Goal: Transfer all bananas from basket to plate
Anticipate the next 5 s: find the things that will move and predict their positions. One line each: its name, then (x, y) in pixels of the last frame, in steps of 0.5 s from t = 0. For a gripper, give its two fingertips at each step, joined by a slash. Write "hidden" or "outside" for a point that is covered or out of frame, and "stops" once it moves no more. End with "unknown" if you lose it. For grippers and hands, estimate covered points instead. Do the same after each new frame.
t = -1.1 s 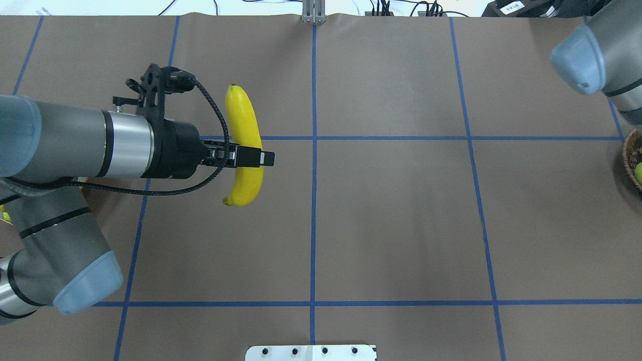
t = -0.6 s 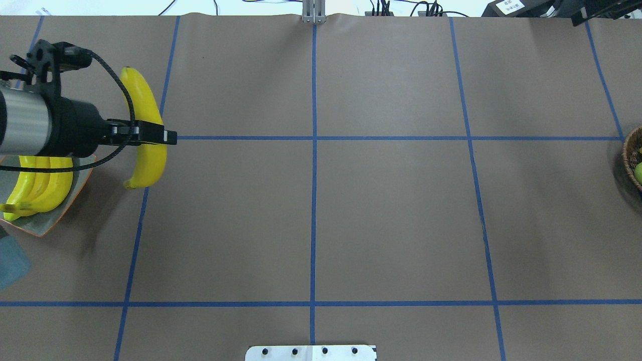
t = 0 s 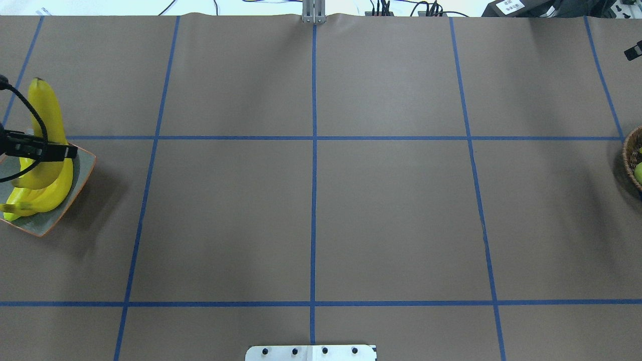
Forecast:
yellow banana: (46, 134) (39, 136) (31, 137) (23, 138) (31, 149) (39, 169) (34, 178) stops
robot's left gripper: (59, 145)/(77, 151) (20, 141)/(33, 155) (18, 137)/(28, 153) (18, 145)/(28, 160) (22, 149)/(31, 164) (16, 143)/(32, 171) (18, 143)/(36, 176) outside/(19, 164) outside outside outside
robot's right gripper: (626, 57)/outside (629, 59)/outside (629, 59)/outside (630, 59)/outside (631, 58)/outside (632, 58)/outside (633, 58)/outside (641, 56)/outside outside outside outside

